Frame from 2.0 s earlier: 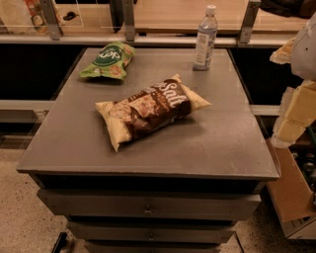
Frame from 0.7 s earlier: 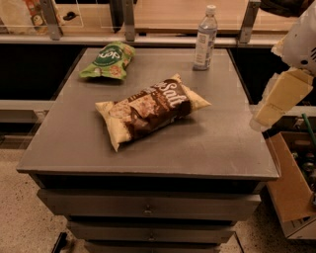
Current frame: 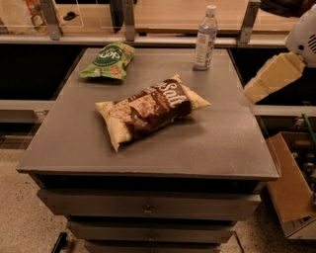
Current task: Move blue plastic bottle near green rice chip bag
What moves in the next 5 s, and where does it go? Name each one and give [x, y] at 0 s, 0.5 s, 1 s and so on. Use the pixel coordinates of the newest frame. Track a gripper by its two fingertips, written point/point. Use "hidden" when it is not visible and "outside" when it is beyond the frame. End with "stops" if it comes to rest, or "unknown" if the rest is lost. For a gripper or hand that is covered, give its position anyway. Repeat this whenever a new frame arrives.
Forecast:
robot gripper with yellow fingers: [242, 100]/[285, 41] [242, 90]/[288, 35] [242, 80]/[290, 28] [240, 74]/[289, 25] [231, 76]/[281, 29] [223, 78]/[274, 33] [211, 73]/[262, 31] [204, 65]/[251, 29] [197, 57]/[241, 29] [197, 56]/[239, 29] [197, 57]/[237, 32]

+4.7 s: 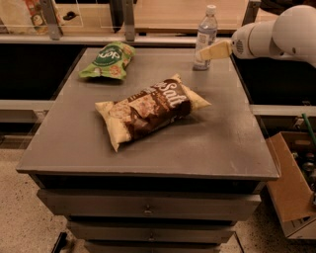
clear blue plastic bottle: [205, 40] [205, 40] [205, 40] [205, 40] [205, 40] [203, 40] [199, 40] [194, 41] [183, 40] [172, 39] [163, 41]
robot gripper with yellow fingers: [197, 56]/[239, 30] [197, 57]/[237, 33] [194, 60]/[232, 37] [190, 62]/[225, 40] [185, 56]/[217, 36] [186, 47]/[206, 33] [188, 44]/[198, 35] [183, 45]/[193, 35] [173, 45]/[182, 34] [162, 45]/[172, 33] [154, 48]/[162, 34]

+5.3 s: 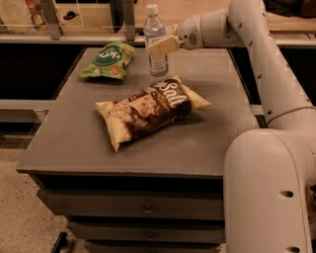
clear blue plastic bottle: [156, 43] [152, 47] [151, 50] [150, 52] [143, 55] [135, 56] [133, 56] [128, 53] [126, 47] [127, 42] [127, 40]
robot gripper with yellow fingers: [148, 51]/[156, 35] [146, 56]/[152, 38] [144, 59]/[149, 41] [142, 60]/[149, 43] [134, 62]/[142, 45] [126, 64]/[134, 48] [124, 65]/[131, 48] [119, 62]/[127, 45] [117, 56]/[125, 40] [118, 50]/[126, 35] [118, 48]/[126, 33]

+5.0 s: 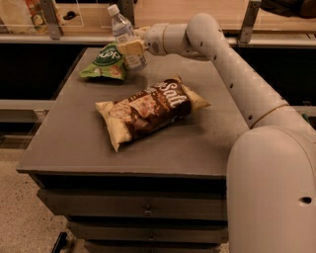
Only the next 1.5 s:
clear blue plastic bottle: [127, 40] [135, 55] [143, 69] [148, 79]
robot gripper with yellow fingers: [118, 48]/[126, 33] [117, 53]/[133, 31] [116, 57]/[140, 29] [116, 60]/[145, 27]

